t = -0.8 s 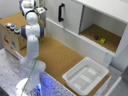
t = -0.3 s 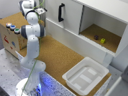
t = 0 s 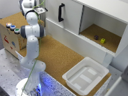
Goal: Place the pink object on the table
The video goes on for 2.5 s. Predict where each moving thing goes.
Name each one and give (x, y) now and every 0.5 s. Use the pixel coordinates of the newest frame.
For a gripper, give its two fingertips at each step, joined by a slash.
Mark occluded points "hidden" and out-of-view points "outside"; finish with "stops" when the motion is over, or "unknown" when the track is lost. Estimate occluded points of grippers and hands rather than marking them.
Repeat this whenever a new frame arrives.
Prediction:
pink block: hidden (40, 25) (43, 34) (47, 43) (49, 46) (51, 47)
gripper: (34, 19)/(32, 20) (40, 21)/(38, 21) (46, 33)/(44, 33) (49, 40)/(47, 40) (52, 43)/(50, 42) (54, 45)/(52, 44)

